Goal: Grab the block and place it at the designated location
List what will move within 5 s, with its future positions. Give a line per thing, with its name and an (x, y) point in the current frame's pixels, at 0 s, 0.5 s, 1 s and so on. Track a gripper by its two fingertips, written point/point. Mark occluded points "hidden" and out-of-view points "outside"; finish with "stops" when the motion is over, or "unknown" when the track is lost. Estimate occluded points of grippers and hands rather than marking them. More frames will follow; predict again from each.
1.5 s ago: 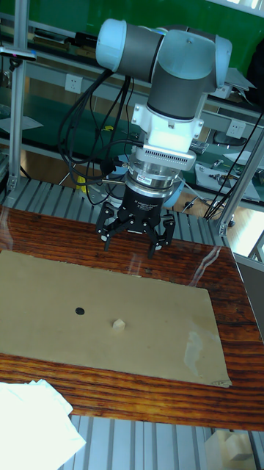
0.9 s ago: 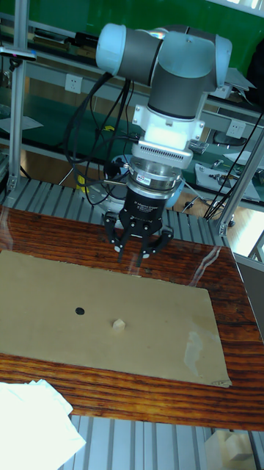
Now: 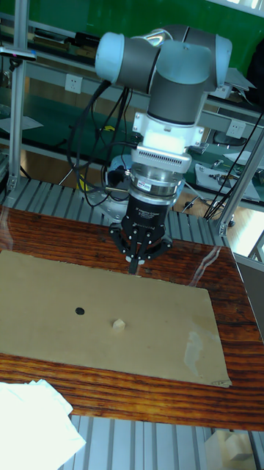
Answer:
black two-finger gripper: (131, 273)/(134, 273) (130, 282)/(134, 282) (130, 291)/(133, 292) (130, 286)/(133, 287) (130, 283)/(133, 283) (125, 282)/(128, 283) (123, 299)/(126, 300) (120, 313)/(127, 313) (114, 317)/(129, 316) (110, 320)/(129, 317) (112, 326)/(129, 322)

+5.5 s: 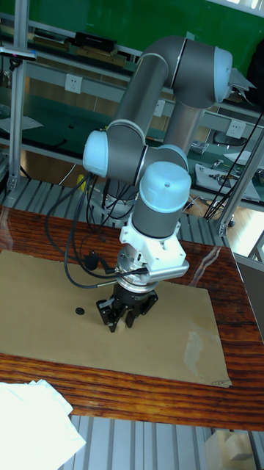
small wooden block: (119, 325) (120, 325) (120, 325) (120, 325) (116, 322) (99, 313) (89, 307) (83, 306) (78, 306) stops
black two-finger gripper: (113, 331)/(129, 327) (113, 331)/(127, 326) (113, 328)/(126, 324) (114, 326)/(125, 323) (109, 323)/(121, 320) (92, 314)/(103, 310) (82, 308)/(93, 304) (76, 308)/(88, 304) (72, 307)/(83, 304) stops

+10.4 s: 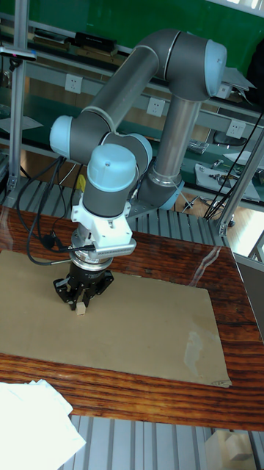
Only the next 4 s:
black two-finger gripper: (73, 310)/(86, 306) (73, 308)/(87, 305) (72, 307)/(87, 303) (73, 305)/(88, 301) (75, 301)/(90, 298) (83, 303)/(96, 300) (103, 309)/(111, 308) (122, 316)/(125, 316) (138, 327)/(141, 327)

